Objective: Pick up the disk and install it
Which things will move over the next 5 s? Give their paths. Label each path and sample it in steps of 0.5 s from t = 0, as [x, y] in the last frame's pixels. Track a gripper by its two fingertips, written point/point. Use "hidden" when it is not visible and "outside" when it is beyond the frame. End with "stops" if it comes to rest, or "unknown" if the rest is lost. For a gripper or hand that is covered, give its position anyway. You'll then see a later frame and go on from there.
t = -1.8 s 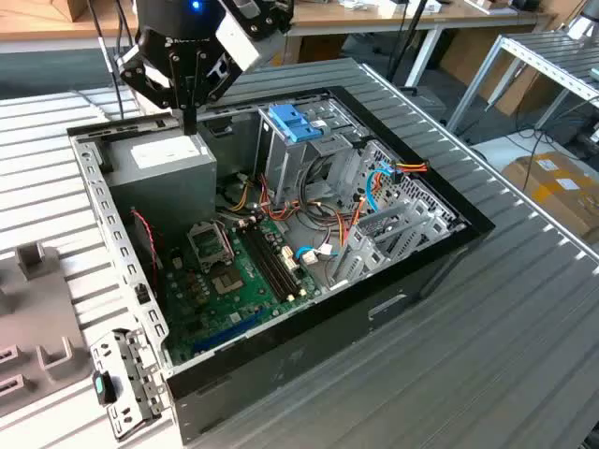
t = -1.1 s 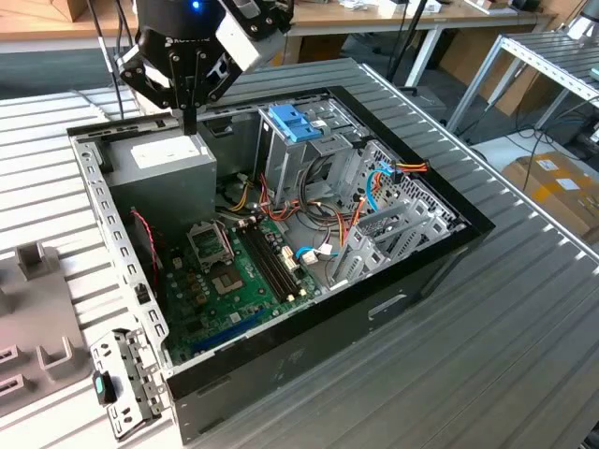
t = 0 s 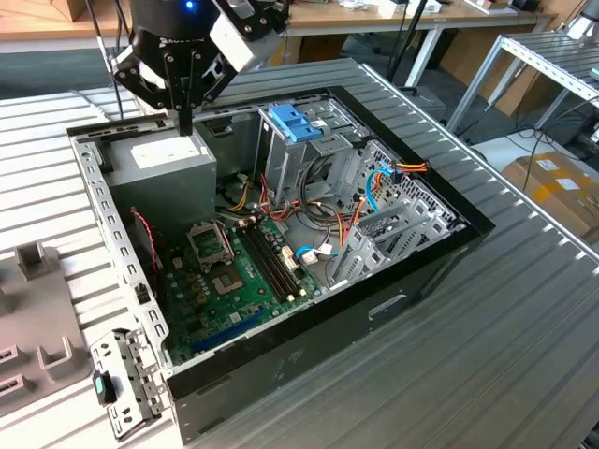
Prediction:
gripper: [187, 137]/[187, 137] [179, 138]/[179, 138] [178, 138]/[178, 139] [178, 139]/[177, 139] [177, 139]/[176, 139] [176, 139]/[175, 139] [176, 139]/[175, 139] [175, 139]/[174, 139] [171, 140]/[170, 140] [163, 142]/[163, 142] [156, 144]/[155, 144]

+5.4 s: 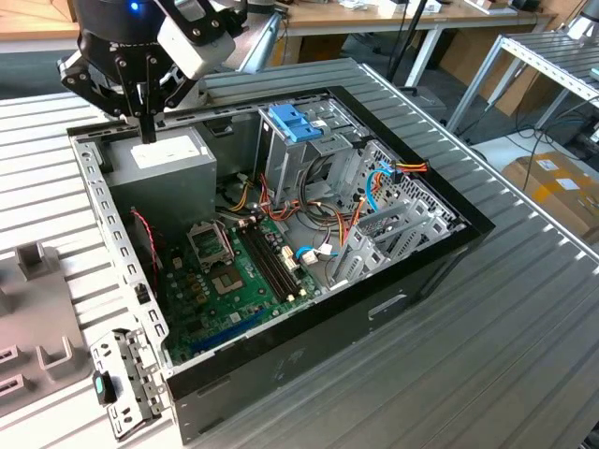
gripper: [151, 145]/[150, 145] [149, 145]/[149, 145] [149, 145]/[149, 145] [146, 146]/[145, 146] [143, 146]/[142, 146] [143, 146]/[142, 147] [140, 147]/[139, 147] [136, 148]/[135, 148] [128, 150]/[128, 150] [120, 151]/[120, 152] [113, 153]/[112, 153]

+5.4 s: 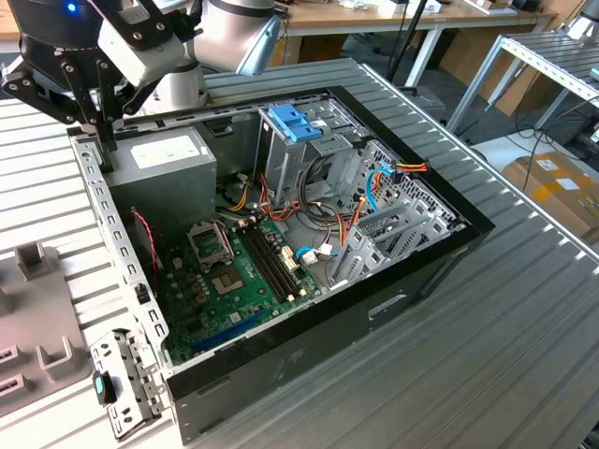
gripper: [112, 153]/[112, 153] [112, 153]/[112, 153] [111, 154]/[110, 154] [105, 155]/[104, 155] [100, 156]/[99, 156] [99, 156]/[99, 156] [97, 157]/[96, 157] [93, 158]/[92, 158] [89, 158]/[88, 159] [84, 160]/[83, 160] [75, 162]/[75, 162]

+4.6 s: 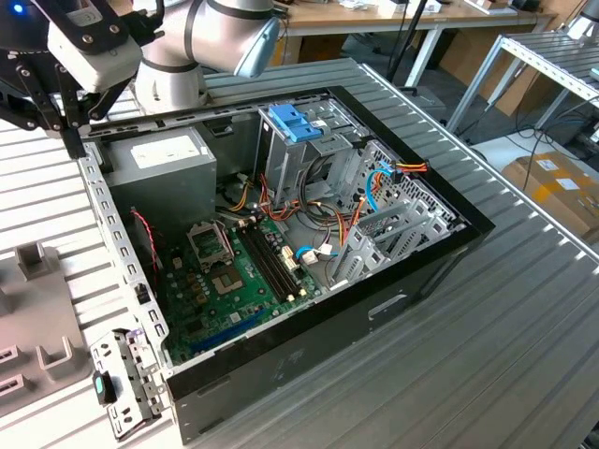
gripper: [82, 160]/[81, 160] [74, 162]/[73, 162] [63, 164]/[62, 164] [52, 167]/[51, 167] [50, 167]/[49, 167] [50, 167]/[49, 167] [47, 168]/[46, 168] [39, 170]/[38, 170] [29, 172]/[28, 172] [22, 174]/[21, 174] [22, 174]/[21, 174]

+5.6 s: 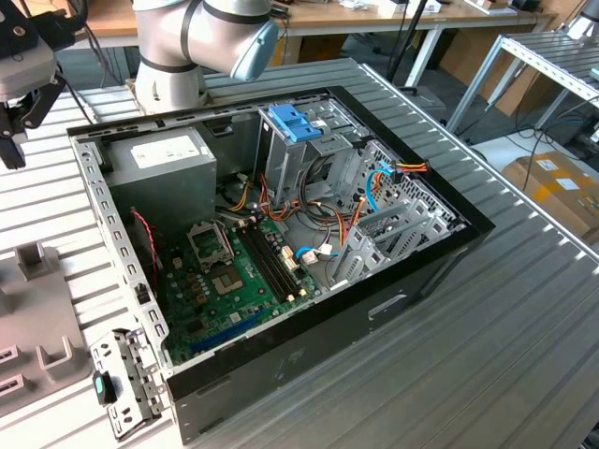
gripper: [21, 172]/[20, 172] [20, 167]/[19, 168] [19, 164]/[18, 165] [19, 165]/[18, 165] [10, 166]/[10, 166] outside outside outside outside stops

